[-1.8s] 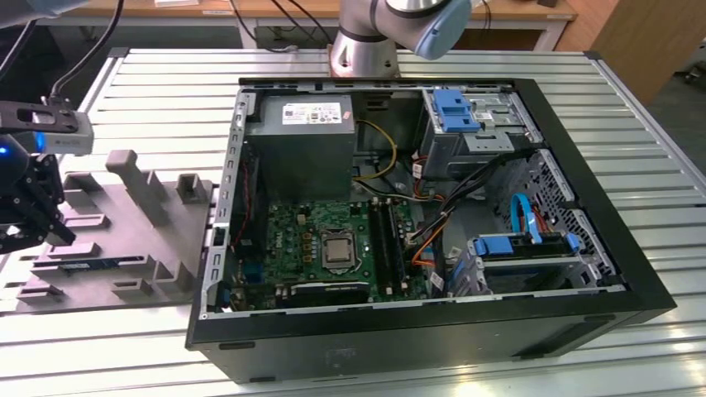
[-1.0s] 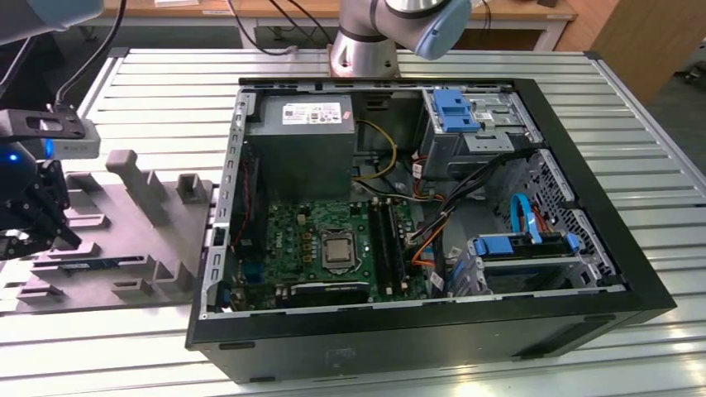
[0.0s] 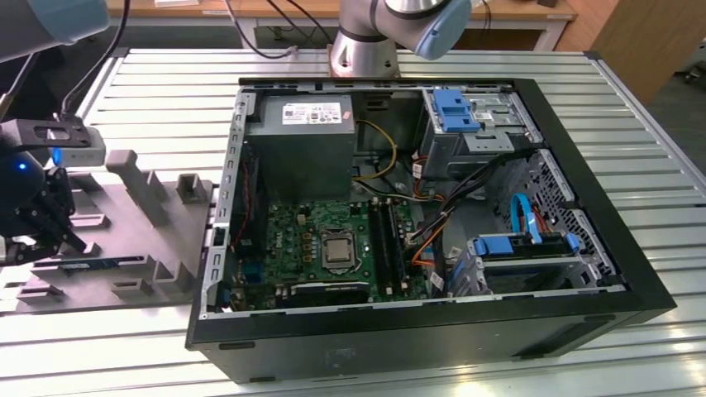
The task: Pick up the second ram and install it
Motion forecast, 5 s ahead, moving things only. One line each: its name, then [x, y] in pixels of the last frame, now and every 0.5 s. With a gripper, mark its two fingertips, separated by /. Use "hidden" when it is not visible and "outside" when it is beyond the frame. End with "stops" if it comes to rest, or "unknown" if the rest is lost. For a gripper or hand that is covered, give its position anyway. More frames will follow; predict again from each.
gripper: [84, 259]/[84, 260] [87, 262]/[87, 263] [89, 265]/[89, 265] [91, 266]/[91, 267] [91, 266]/[91, 267] [93, 262]/[89, 271] stops

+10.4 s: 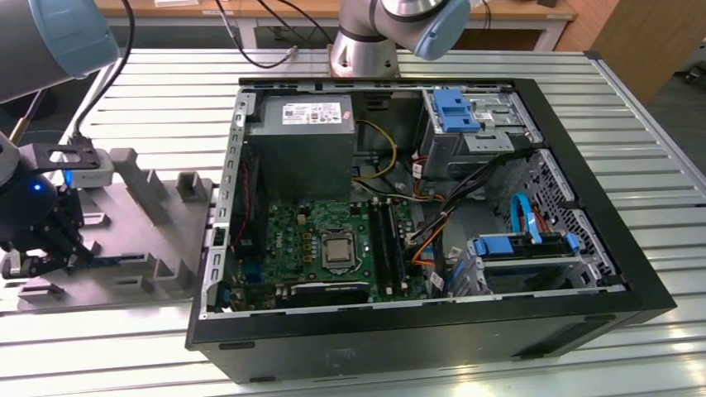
blue RAM stick: [90, 262] [90, 262] [89, 261] [89, 261] [87, 260] [84, 257] [80, 253] [76, 248] [72, 244] [67, 238] [56, 230]
gripper: [93, 268]/[92, 269] [91, 267]/[91, 268] [91, 267]/[90, 268] [91, 267]/[90, 268] [89, 266]/[89, 266] [85, 262]/[84, 263] [79, 258]/[79, 259] [75, 254]/[74, 255] [70, 250]/[69, 251] [63, 245]/[63, 246] [55, 238]/[54, 239]

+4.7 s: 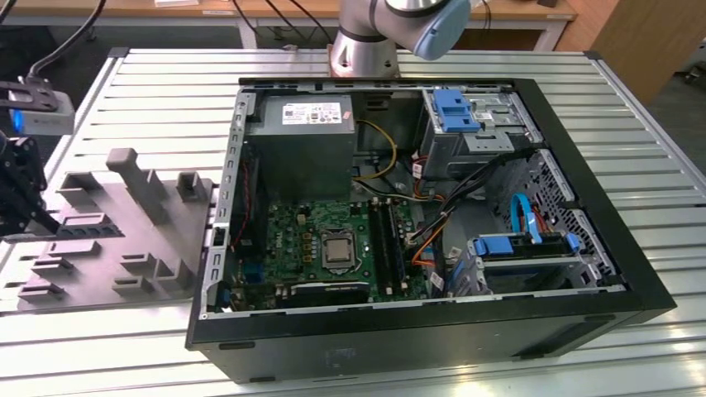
blue RAM stick: [61, 234] [54, 227] [46, 221] [37, 215] [28, 206] [18, 197] [10, 188] [6, 179] [2, 169] [0, 164] [0, 160]
gripper: [59, 241]/[58, 242] [52, 235]/[52, 236] [44, 229]/[44, 230] [36, 222]/[36, 223] [27, 215]/[27, 216] [18, 207]/[17, 208] [7, 199]/[6, 200] outside outside outside outside

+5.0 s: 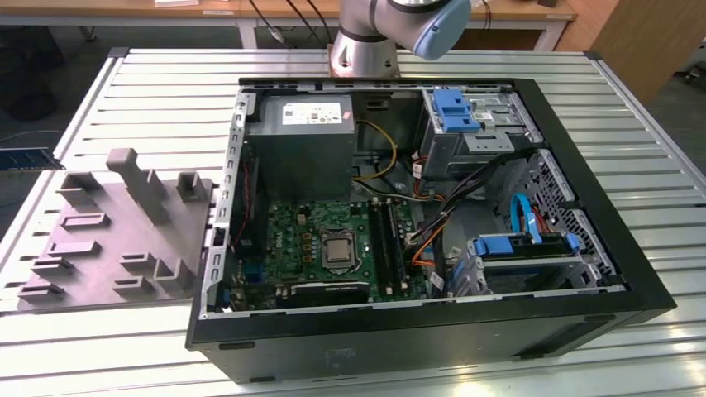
blue RAM stick: [0, 160] [0, 160] [0, 160] [2, 160] [14, 160] [32, 160] [52, 160] [72, 160] [92, 159] [112, 159] [134, 159]
gripper: outside outside outside outside [12, 171]/[11, 172] [32, 170]/[32, 171] [51, 169]/[50, 171] [71, 169]/[70, 170] [90, 168]/[90, 169] [110, 168]/[110, 169] [130, 167]/[130, 168]

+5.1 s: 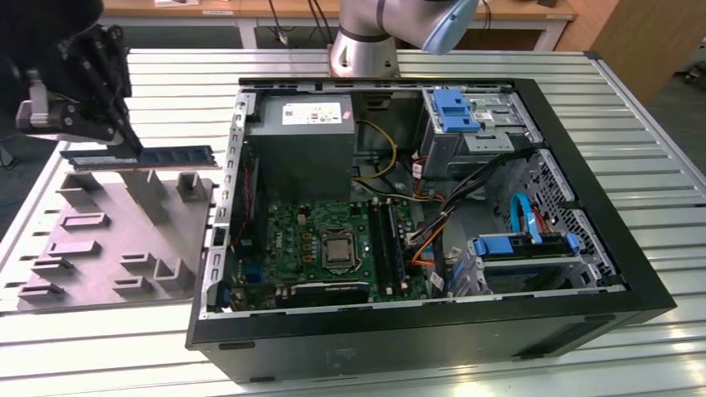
blue RAM stick: [138, 159] [160, 158] [182, 158] [204, 158] [228, 158] [250, 157] [272, 157] [295, 157] [312, 157] [323, 157] [334, 157]
gripper: [134, 167]/[134, 168] [156, 166]/[155, 168] [177, 166]/[176, 167] [200, 165]/[199, 166] [223, 165]/[223, 166] [247, 164]/[247, 165] [270, 163]/[270, 164] [291, 163]/[291, 164] [312, 162]/[312, 164] [332, 162]/[332, 163] [347, 162]/[347, 163]

